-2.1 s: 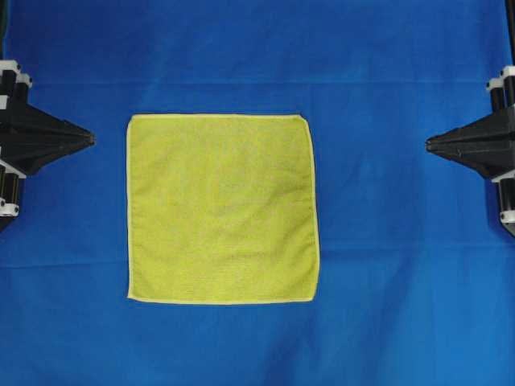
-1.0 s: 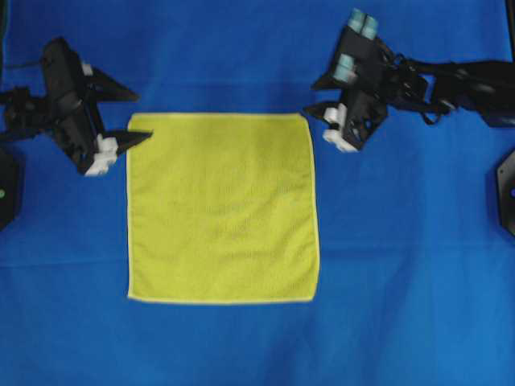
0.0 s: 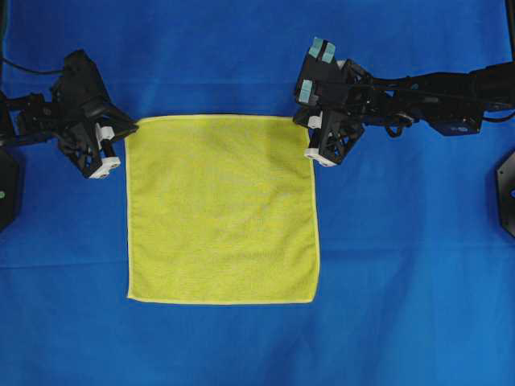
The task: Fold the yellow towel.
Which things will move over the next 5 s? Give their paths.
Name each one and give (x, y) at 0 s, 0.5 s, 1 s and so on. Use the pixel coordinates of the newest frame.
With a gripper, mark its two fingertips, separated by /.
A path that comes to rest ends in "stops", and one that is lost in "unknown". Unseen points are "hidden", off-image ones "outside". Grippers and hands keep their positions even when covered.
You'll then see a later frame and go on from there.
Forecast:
yellow towel: (222, 210) (221, 207) (221, 201) (222, 226) (219, 246) (218, 250) (218, 253) (219, 254) (219, 254) (219, 254) (221, 248)
robot's left gripper: (136, 124)/(138, 130) (136, 117)/(139, 124) (134, 121)/(136, 127) (135, 192)/(135, 199) (127, 268)/(125, 275) (127, 290)/(125, 298) (136, 265)/(122, 313) (137, 214)/(134, 254) (132, 196)/(135, 231) (131, 213)/(132, 221) (128, 218)/(128, 225)
robot's right gripper: (295, 127)/(299, 115) (296, 115)/(301, 102) (297, 110)/(302, 96) (299, 177)/(301, 162) (310, 259)/(310, 243) (308, 277)/(308, 262) (304, 304)/(302, 252) (292, 249)/(296, 202) (297, 230)/(305, 187) (301, 219)/(305, 199) (302, 217)/(305, 202)

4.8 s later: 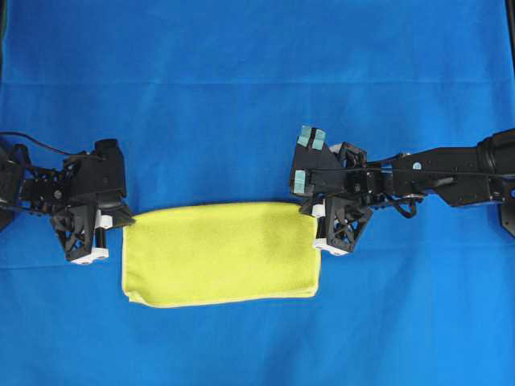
yellow towel: (220, 254) (224, 234) (226, 210) (258, 181) (276, 168) (296, 169) (361, 166) (357, 167) (333, 170) (308, 172) (293, 172)
robot's left gripper: (129, 217)/(129, 224) (130, 213)/(130, 220) (127, 207)/(127, 215) (174, 233)/(173, 242) (268, 267)/(266, 276) (313, 274)/(311, 283) (390, 270)/(389, 280) (364, 266)/(363, 275) (282, 259)/(281, 267) (276, 254)/(273, 274) (259, 242)/(253, 284)
robot's right gripper: (302, 218)/(305, 203) (308, 206)/(311, 190) (313, 201)/(315, 183) (323, 126)/(329, 111) (294, 61)/(301, 45) (290, 59)/(297, 43) (371, 59)/(380, 44) (346, 73)/(353, 60) (283, 79)/(290, 65) (280, 80)/(287, 66) (279, 95)/(299, 53)

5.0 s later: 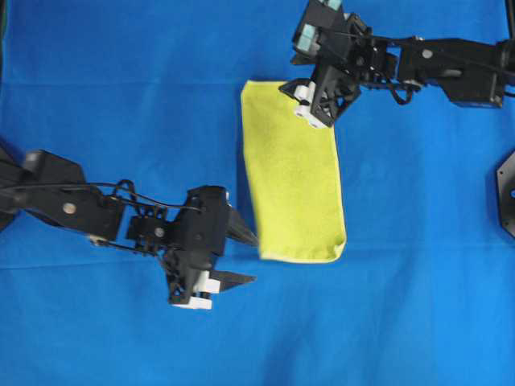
yellow towel: (293, 172) (292, 172) (292, 172) (292, 172) (292, 172) (292, 168) (291, 161) (291, 155) (290, 155) (289, 160) (288, 164)
robot's left gripper: (259, 242)/(252, 284) (218, 198)/(211, 243) (188, 137)/(186, 184) (187, 136)/(186, 183) (218, 104)/(223, 147) (238, 75)/(250, 108) (243, 80)/(253, 102) (253, 87)/(255, 93) (251, 48)/(253, 55) (254, 52)/(256, 59) (248, 134)/(248, 142)
robot's right gripper: (279, 95)/(299, 53) (310, 99)/(328, 50) (384, 129)/(395, 76) (388, 131)/(397, 77) (357, 110)/(373, 62) (324, 100)/(343, 61) (316, 104)/(332, 72) (321, 94)/(327, 81) (327, 62)/(335, 49) (330, 55)/(339, 41) (331, 124)/(336, 108)

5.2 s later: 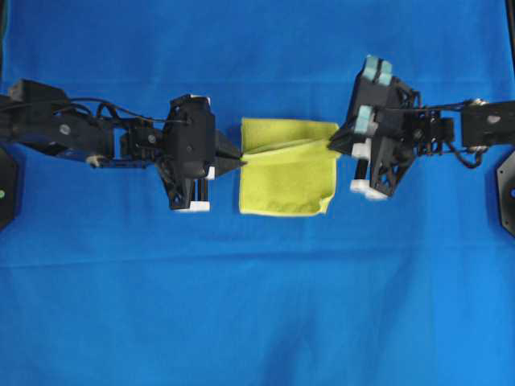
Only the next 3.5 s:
robot's left gripper: (244, 160)/(244, 167) (248, 186)/(248, 193) (251, 159)/(249, 205) (232, 155)/(228, 203) (167, 130)/(163, 186) (90, 129)/(86, 185) (79, 138)/(74, 190) (79, 138)/(74, 190)
robot's right gripper: (330, 154)/(334, 138) (326, 177)/(329, 161) (322, 208)/(327, 164) (337, 212)/(339, 163) (397, 176)/(399, 117) (436, 164)/(440, 109) (436, 175)/(437, 122) (436, 175)/(437, 122)

